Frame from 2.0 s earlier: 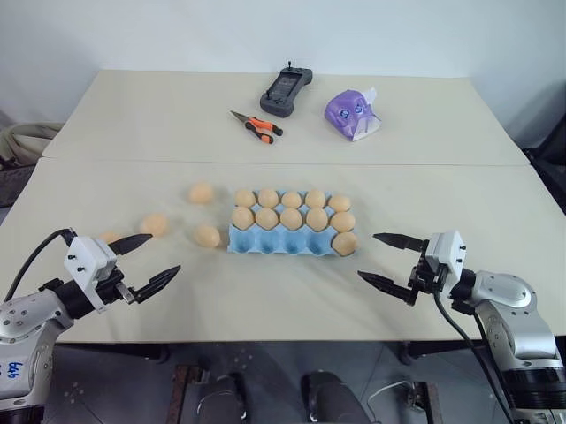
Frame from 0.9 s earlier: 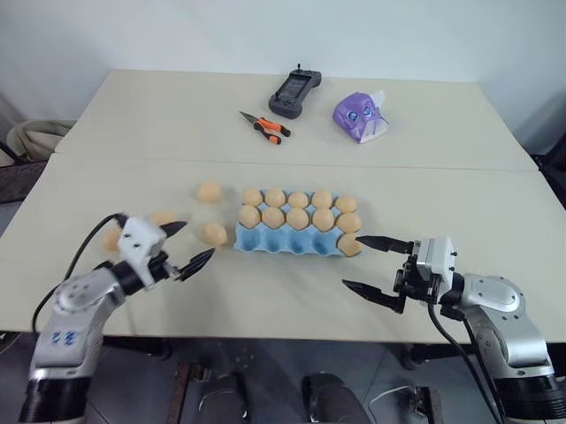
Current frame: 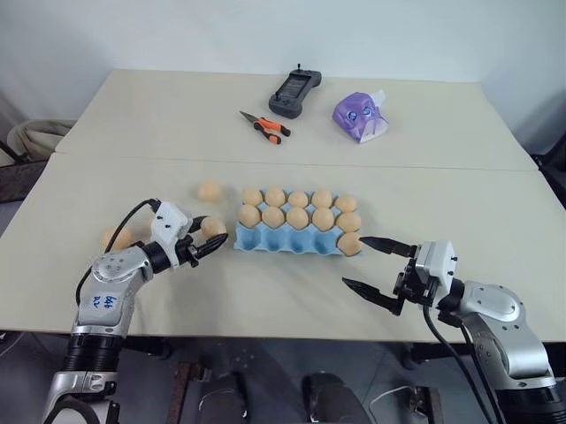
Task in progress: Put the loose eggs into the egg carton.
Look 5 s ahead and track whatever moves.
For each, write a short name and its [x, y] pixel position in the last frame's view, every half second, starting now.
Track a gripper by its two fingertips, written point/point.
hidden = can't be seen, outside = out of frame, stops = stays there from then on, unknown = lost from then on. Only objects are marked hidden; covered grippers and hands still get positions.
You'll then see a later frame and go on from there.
brown egg: [213, 228] [294, 219] [339, 232] [334, 238] [331, 243] stops
brown egg: [210, 192] [217, 191] [217, 191] [216, 190] [216, 190] [216, 191] [217, 190] [219, 190] [266, 220] [306, 231] [305, 240]
brown egg: [163, 223] [171, 219] [169, 220] [169, 220] [169, 220] [170, 221] hidden hidden [181, 222] stops
brown egg: [117, 238] [125, 235] [123, 236] [123, 235] [123, 235] [123, 236] [121, 237] [120, 238] [128, 234] [126, 235] [124, 237]
left gripper: [210, 216]/[228, 233] [294, 206]/[310, 230] [313, 215]/[328, 244] [239, 217]/[262, 244] [154, 223]/[189, 244] [178, 187]/[213, 204] [196, 183]/[223, 195] [209, 185]/[227, 192] [259, 210]/[270, 226] [300, 219]/[310, 240] [262, 221]/[276, 252]
right gripper: [359, 238]/[341, 278] [373, 239]/[351, 274] [382, 240]/[358, 273] [370, 235]/[349, 270] [359, 229]/[341, 266] [358, 226]/[341, 263] [360, 224]/[340, 261] [359, 224]/[337, 260] [373, 226]/[350, 261] [390, 228]/[364, 262] [380, 223]/[356, 258]

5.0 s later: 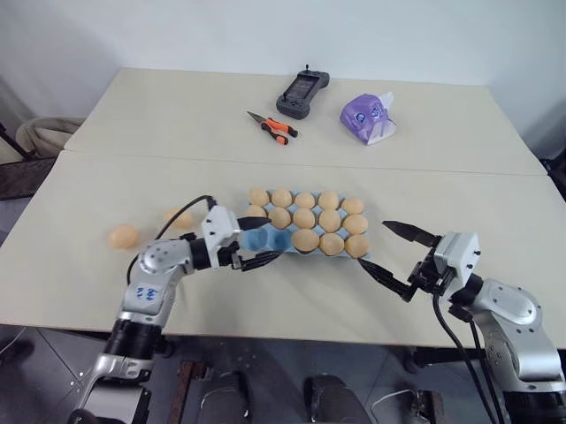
brown egg: [179, 218] [176, 218] [174, 221] [173, 224] [207, 210] [289, 233] [284, 236] [281, 237] [281, 238] [278, 238] [283, 238]
brown egg: [124, 237] [122, 238] [125, 238] [116, 241] [127, 236] [124, 237] [125, 236] [121, 238] [121, 238] [119, 241] [192, 222]
left gripper: [272, 219]/[284, 252] [126, 243]/[171, 253] [127, 218]/[171, 227] [159, 211]/[191, 219] [205, 198]/[223, 210] [292, 218]/[303, 239] [285, 211]/[302, 245] [135, 228]/[177, 244] [83, 264]/[131, 261] [103, 235]/[138, 233] [192, 210]/[212, 220]
right gripper: [382, 223]/[357, 258] [353, 227]/[338, 266] [344, 239]/[334, 283] [337, 244]/[324, 286] [353, 239]/[337, 278] [380, 248]/[358, 284] [376, 242]/[354, 279] [349, 240]/[335, 282] [333, 246]/[323, 289] [331, 246]/[320, 287] [339, 244]/[325, 284]

